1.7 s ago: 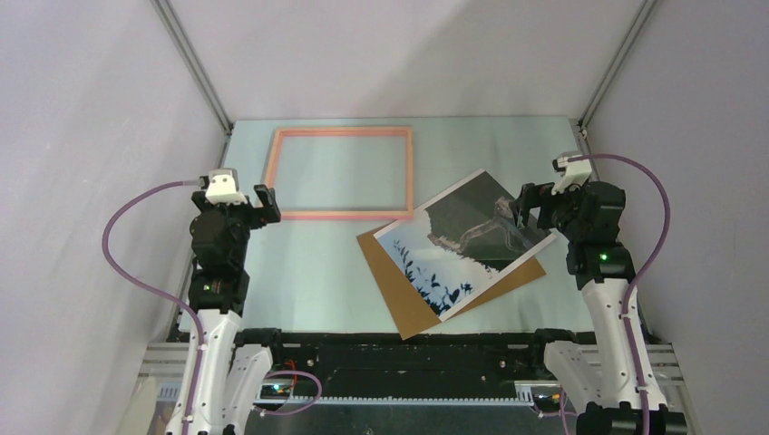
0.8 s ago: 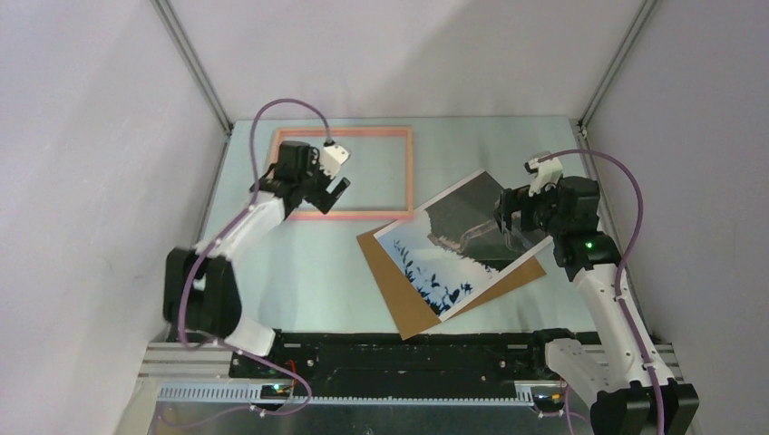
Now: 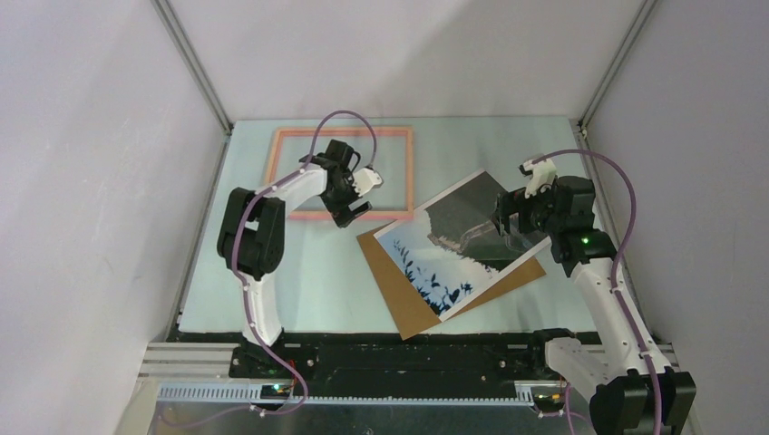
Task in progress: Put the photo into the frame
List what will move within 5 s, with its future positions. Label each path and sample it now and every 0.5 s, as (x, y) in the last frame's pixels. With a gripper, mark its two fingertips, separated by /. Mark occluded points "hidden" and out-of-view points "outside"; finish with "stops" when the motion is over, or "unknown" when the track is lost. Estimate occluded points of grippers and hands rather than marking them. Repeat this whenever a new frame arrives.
pink wooden picture frame: (341, 173) (341, 173) (341, 173) (337, 175) (301, 198) (298, 212) (309, 221) (316, 225) stops
robot's left gripper: (331, 200)/(346, 225) (334, 203)/(347, 227) (343, 211)/(352, 229) (343, 215)/(348, 223) (328, 227)/(336, 231) (352, 224)/(359, 223) (368, 215)/(374, 212) (373, 212)/(379, 208) (350, 207)/(377, 200) (368, 189)/(394, 191) (397, 192)/(421, 193)
robot's right gripper: (491, 215)/(523, 203) (491, 216)/(522, 204) (490, 217)/(522, 204) (490, 217)/(522, 204) (489, 217)/(520, 205) (488, 219)/(518, 206) (486, 221)/(516, 208) (482, 223)/(511, 210) (483, 222)/(513, 209) (485, 219)/(517, 208) (500, 220)/(532, 218)

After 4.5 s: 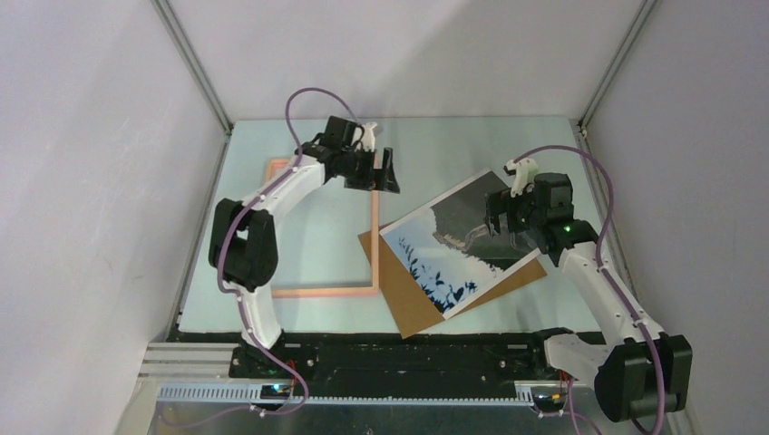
robot's left gripper: (373, 189)/(398, 190) (397, 192)/(422, 193) (398, 195)/(423, 194) (398, 207)/(424, 205) (400, 207)/(425, 205) (402, 207)/(426, 204) (403, 211)/(426, 206) (405, 205)/(425, 198) (413, 197)/(429, 190) (414, 201)/(428, 195) (406, 194)/(409, 193)
robot's right gripper: (485, 219)/(517, 208) (502, 218)/(535, 217) (521, 209)/(551, 216) (527, 208)/(555, 217) (523, 200)/(548, 211) (521, 200)/(544, 211) (521, 200)/(544, 211) (522, 200)/(544, 211) (519, 199)/(540, 210) (513, 199)/(531, 211) (511, 200)/(529, 212)

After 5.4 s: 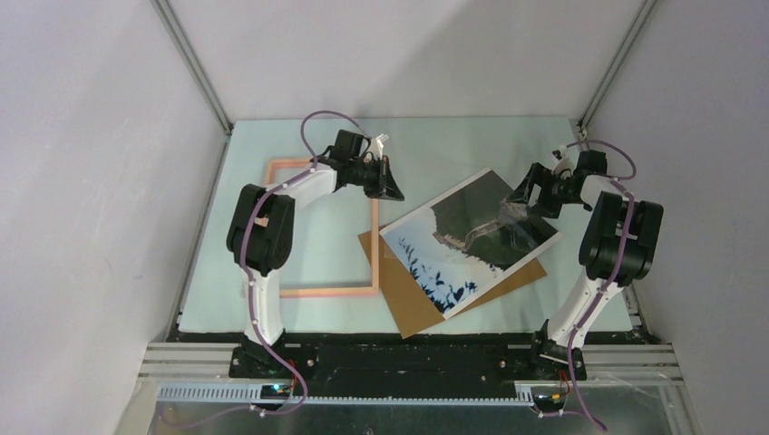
clear plastic sheet: (457, 214) (443, 223) (428, 234) (414, 243) (412, 243) (412, 242) (411, 240) (412, 238) (413, 222) (415, 200) (417, 183)
robot's left gripper: (404, 198)/(404, 198) (393, 189)/(393, 189) (372, 209)/(372, 209) (361, 205)/(361, 205) (360, 207)/(360, 207) (364, 206)/(364, 206) (365, 201)/(365, 201) (368, 198)/(368, 198) (340, 144)/(358, 170) (275, 139)/(306, 153) (248, 180)/(281, 182)
robot's right gripper: (507, 199)/(526, 210) (480, 184)/(502, 176) (461, 194)/(479, 172) (446, 221)/(456, 196) (446, 225)/(455, 200) (447, 223)/(454, 197) (442, 225)/(444, 213) (444, 221)/(444, 221) (445, 202)/(445, 202) (440, 173)/(440, 173) (443, 160)/(443, 160)

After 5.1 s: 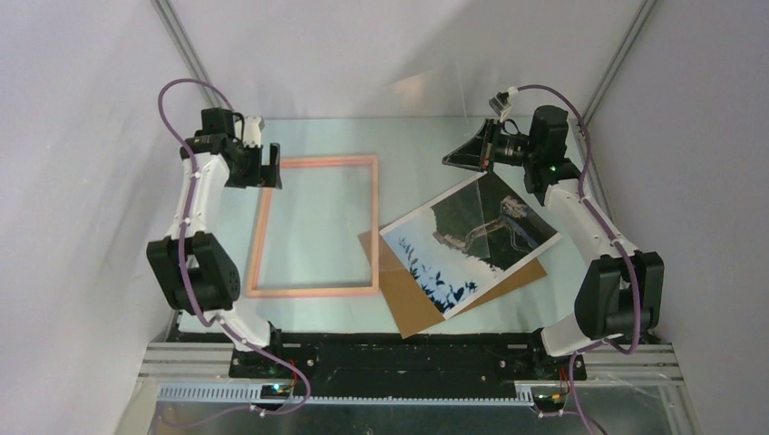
pink wooden picture frame: (316, 225) (316, 225) (316, 225) (316, 225) (316, 225) (316, 225) (316, 225) (317, 225) (322, 224) (343, 227) (366, 225)
landscape photo: (470, 240) (470, 240) (470, 240) (470, 240) (470, 240) (470, 240) (470, 240) (471, 240) (475, 240) (484, 240) (489, 239)
robot's left gripper: (247, 186)/(280, 186) (252, 206)/(278, 205) (257, 220)/(275, 218) (261, 225)/(269, 224) (279, 234)/(279, 234) (271, 229)/(286, 226) (251, 233)/(271, 229) (255, 238)/(267, 236) (261, 237)/(264, 236) (285, 238)/(288, 237) (306, 238)/(310, 237)

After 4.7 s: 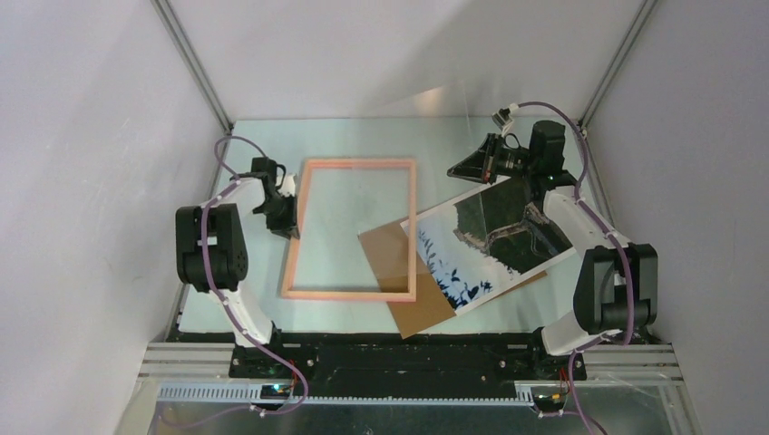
pink wooden picture frame: (353, 228) (372, 224) (382, 228) stops
clear plastic sheet: (419, 186) (406, 193) (394, 204) (391, 207) (390, 209) (388, 208) (386, 207) (384, 209) (384, 216) stops
robot's left gripper: (295, 237)/(298, 237) (313, 238)/(316, 237) (321, 239)/(326, 237) (323, 248)/(337, 242) (321, 247)/(336, 243) (307, 241)/(325, 236) (306, 229)/(323, 224) (307, 228)/(324, 223) stops
robot's right gripper: (448, 171)/(448, 171) (438, 173)/(438, 173) (425, 180)/(425, 180) (423, 183)/(423, 183) (424, 187)/(424, 187) (421, 186)/(421, 186) (416, 180)/(416, 180) (415, 182)/(415, 182) (414, 191)/(414, 191) stops

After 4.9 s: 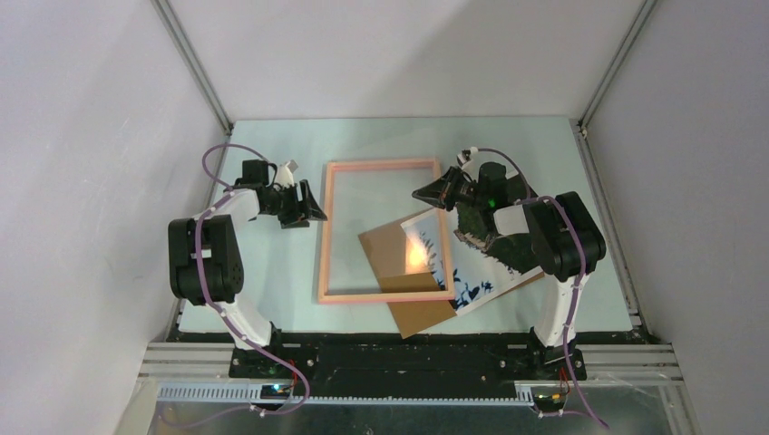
robot's right gripper: (413, 193)/(413, 193) (412, 196)/(412, 196) (410, 197)/(410, 197) (410, 198)/(410, 198) (410, 200)/(410, 200) (411, 204)/(411, 204) (412, 207)/(412, 207) (412, 213)/(412, 213) stops

